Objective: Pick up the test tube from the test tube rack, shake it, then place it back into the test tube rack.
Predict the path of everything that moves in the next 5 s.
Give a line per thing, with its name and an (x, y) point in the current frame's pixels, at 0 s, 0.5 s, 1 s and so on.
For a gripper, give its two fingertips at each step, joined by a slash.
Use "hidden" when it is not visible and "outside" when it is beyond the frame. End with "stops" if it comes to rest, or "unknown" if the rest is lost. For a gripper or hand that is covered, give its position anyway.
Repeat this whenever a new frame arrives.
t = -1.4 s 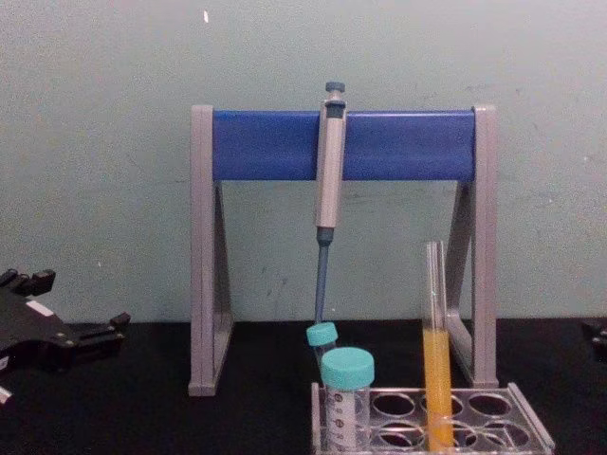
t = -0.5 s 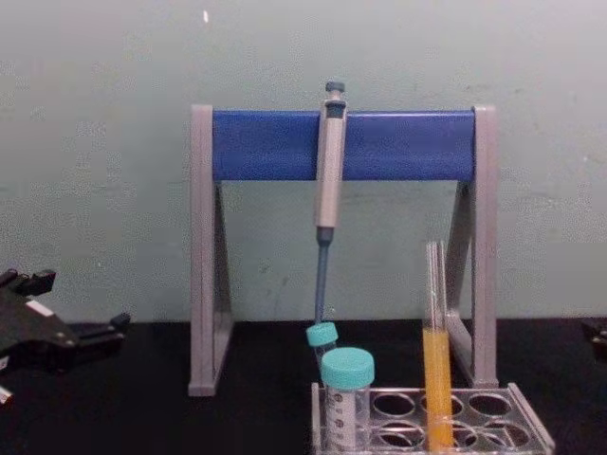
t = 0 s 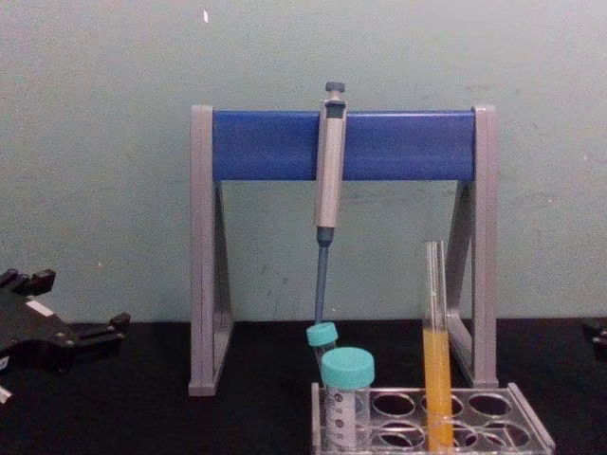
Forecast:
right gripper: (587, 330)/(605, 303) (586, 317)/(605, 291) (584, 305)/(605, 279) (576, 291)/(605, 264) (541, 297)/(595, 265) (485, 317)/(536, 286) (441, 323)/(489, 296) (416, 319)/(463, 296) (409, 317)/(456, 297) (410, 317)/(455, 298) (417, 314)/(448, 301)

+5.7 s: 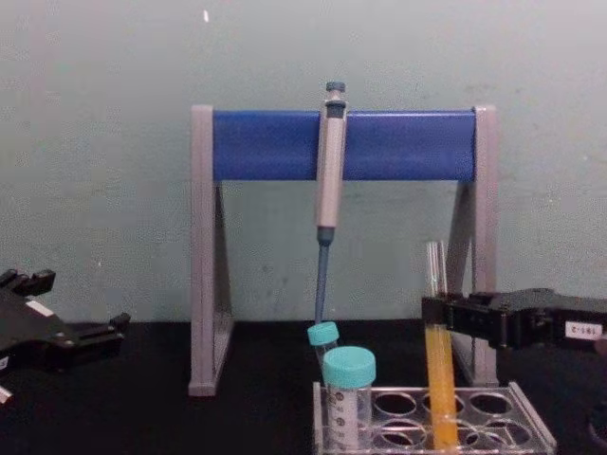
glass test tube with orange liquid: (440, 358) (441, 343) (452, 281) (468, 195) (470, 202) (473, 208) (490, 215) (492, 209) (499, 226) (506, 248) (525, 231)
right gripper: (428, 310)/(439, 304) (432, 293)/(444, 288) (448, 234)/(462, 227) (470, 155)/(488, 143) (474, 160)/(491, 146) (478, 165)/(493, 149) (494, 173)/(508, 158) (492, 169)/(508, 158) (499, 181)/(512, 170) (509, 197)/(518, 184) (524, 191)/(536, 177)

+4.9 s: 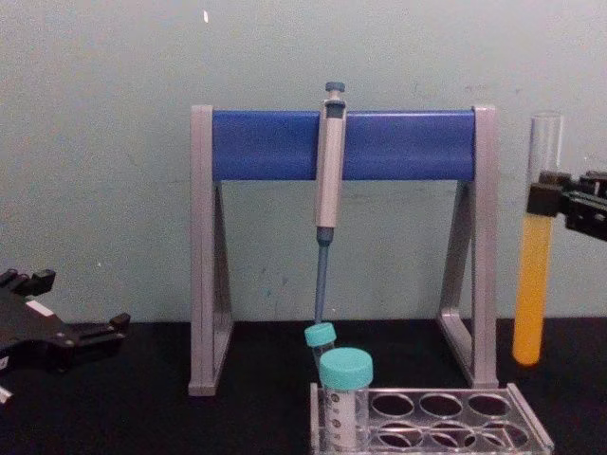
glass test tube with orange liquid: (536, 239) (483, 199) (496, 209) (507, 218) (493, 205) (478, 198) (464, 224) (453, 269) (447, 304) (445, 330) (444, 345)
right gripper: (534, 199)/(546, 184) (482, 160)/(497, 148) (497, 161)/(509, 152) (511, 165)/(520, 155) (496, 154)/(508, 146) (481, 150)/(495, 142) (466, 178)/(480, 168) (452, 224)/(465, 215) (443, 259)/(456, 250) (438, 286)/(451, 275) (436, 302)/(448, 292)

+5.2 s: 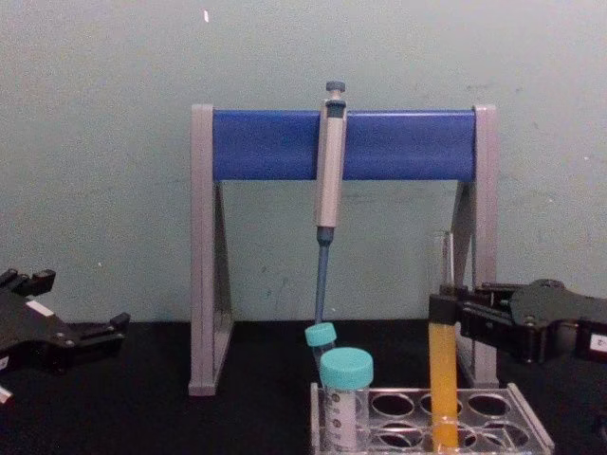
glass test tube with orange liquid: (443, 351) (443, 359) (442, 360) (437, 360) (432, 360) (427, 359) stops
right gripper: (435, 308)/(447, 298) (434, 317)/(446, 305) (433, 318)/(445, 307) (429, 322)/(448, 302) (424, 327)/(451, 297) (419, 332)/(454, 292) (467, 314)/(519, 279) (515, 296)/(583, 266) (525, 303)/(596, 274) (526, 316)/(596, 287) (526, 329)/(596, 300)

